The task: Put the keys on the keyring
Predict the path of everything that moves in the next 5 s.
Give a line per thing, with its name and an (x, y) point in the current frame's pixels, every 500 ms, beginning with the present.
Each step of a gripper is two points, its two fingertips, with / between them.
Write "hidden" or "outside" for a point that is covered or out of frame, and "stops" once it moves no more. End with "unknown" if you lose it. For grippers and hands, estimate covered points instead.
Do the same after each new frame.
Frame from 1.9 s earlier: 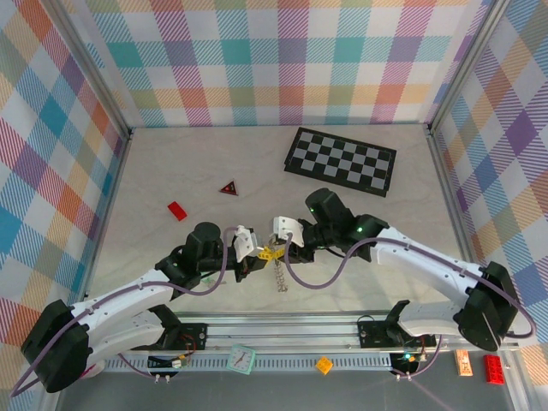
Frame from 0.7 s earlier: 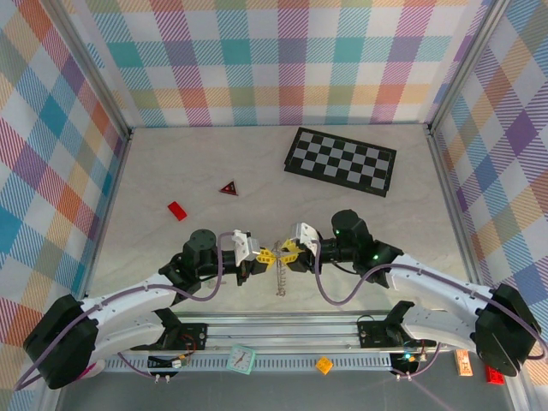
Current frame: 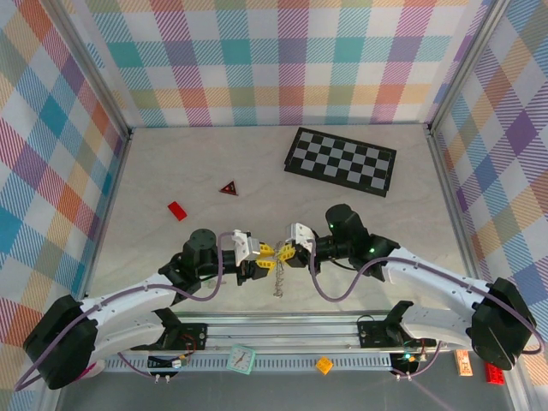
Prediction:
robot's right gripper: (279, 257)/(279, 257) (280, 255)/(280, 255) (277, 257)/(277, 257) (283, 256)/(284, 245) (284, 260)/(285, 252) (283, 257)/(283, 257) (282, 259)/(282, 258) (282, 262)/(283, 254) (280, 261)/(281, 255) stops

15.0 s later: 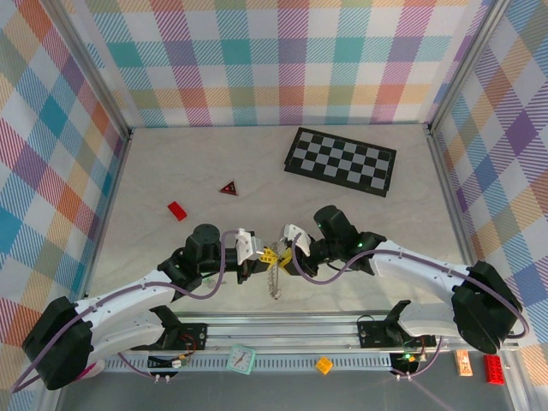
large metal keyring disc with small rings: (274, 271) (279, 270) (279, 269) (275, 272) (280, 271) (273, 263) (248, 247) (248, 248) (263, 255) (271, 255) (276, 254)
robot's left gripper: (277, 259)/(277, 259) (277, 258)/(277, 258) (277, 258)/(277, 258) (275, 260)/(275, 260) (274, 251)/(276, 261) (242, 216)/(251, 226) (206, 207)/(222, 211) (199, 208)/(215, 211) stops
robot's right gripper: (280, 267)/(280, 262) (283, 264)/(283, 264) (283, 262)/(283, 262) (283, 258)/(283, 258) (288, 257)/(288, 257) (281, 253)/(281, 252) (245, 227)/(245, 227) (267, 235)/(267, 235) (299, 250)/(299, 250) (311, 244)/(311, 244) (318, 247)/(319, 236)

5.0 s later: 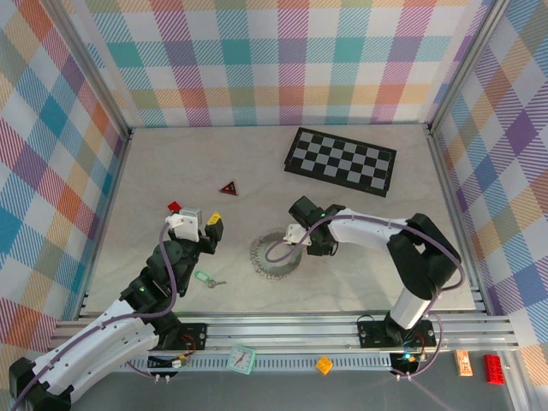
robot's left gripper: (197, 209)/(216, 213) (211, 212)/(235, 219) (232, 221)/(255, 227) stops
robot's right gripper: (318, 247)/(319, 236) (297, 243)/(304, 237) (298, 261)/(307, 262) (292, 259)/(302, 260) (279, 238)/(287, 239) (292, 255)/(298, 255) (284, 272)/(290, 274) (281, 270)/(283, 271) (284, 271)/(284, 271) (290, 266)/(290, 266) (288, 276)/(296, 277)

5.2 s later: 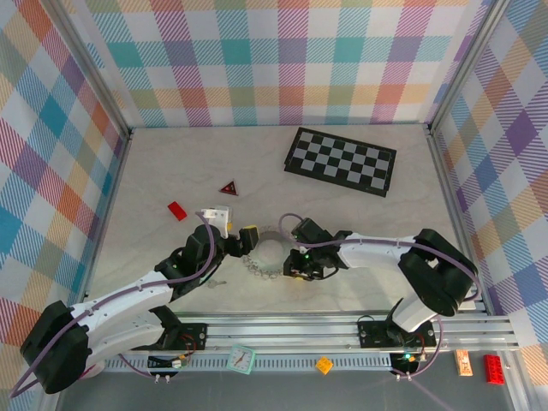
large metal keyring disc with small rings: (268, 253) (268, 253) (267, 253) (268, 253) (270, 251) (271, 246) (272, 250) (273, 263) (278, 272) (278, 268) (287, 269)
robot's left gripper: (231, 223)/(254, 227) (230, 223)/(252, 226) (230, 223)/(252, 226) (230, 223)/(252, 226) (228, 223)/(250, 226) (219, 217)/(242, 222) (241, 215)/(258, 228) (246, 219)/(261, 234) (240, 221)/(256, 237) (258, 239)/(271, 257) (242, 223)/(262, 236)
robot's right gripper: (286, 274)/(292, 276) (284, 271)/(291, 274) (281, 271)/(285, 273) (281, 272)/(282, 272) (287, 266)/(287, 266) (287, 254)/(288, 254) (287, 250)/(287, 250) (298, 265)/(298, 265) (302, 274)/(302, 274) (298, 257)/(298, 257) (309, 254)/(314, 251)

